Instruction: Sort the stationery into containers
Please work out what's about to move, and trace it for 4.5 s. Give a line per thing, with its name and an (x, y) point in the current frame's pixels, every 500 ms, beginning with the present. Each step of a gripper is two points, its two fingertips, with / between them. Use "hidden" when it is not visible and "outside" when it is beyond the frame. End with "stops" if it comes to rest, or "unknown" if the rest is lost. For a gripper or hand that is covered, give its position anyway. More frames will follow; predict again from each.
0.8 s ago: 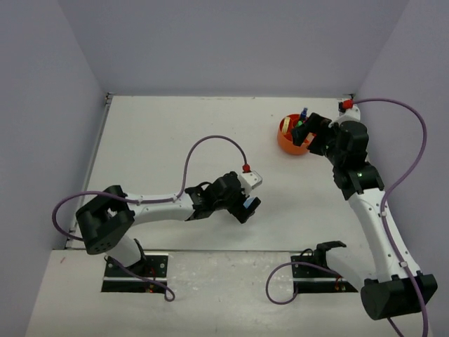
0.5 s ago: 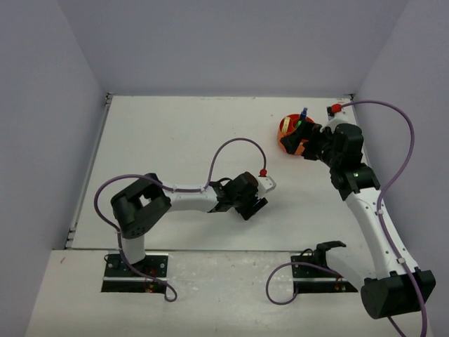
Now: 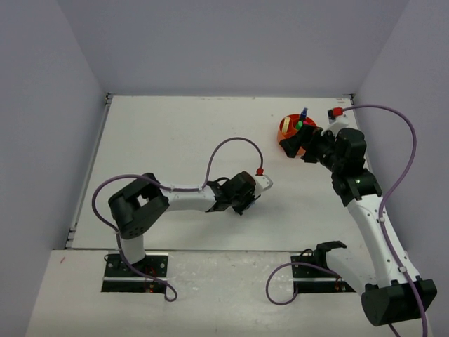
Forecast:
light blue eraser: (249, 203) (236, 201) (235, 202) (270, 159) (288, 134) (294, 135) (299, 139) stops
robot's left gripper: (245, 204)/(247, 207) (232, 202)/(235, 205) (238, 199)/(240, 203) (218, 184)/(239, 200) (195, 190)/(216, 205) (196, 194)/(217, 209) (196, 194)/(217, 209) (178, 186)/(203, 190) (147, 161)/(172, 154) (130, 164)/(157, 158)
robot's right gripper: (282, 142)/(302, 144) (254, 183)/(267, 183) (238, 199)/(239, 198) (271, 158)/(273, 159) (294, 126)/(296, 127) (298, 131)/(300, 133) (294, 130)/(302, 136) (304, 116)/(325, 128) (309, 155)/(336, 157) (313, 168)/(340, 171)

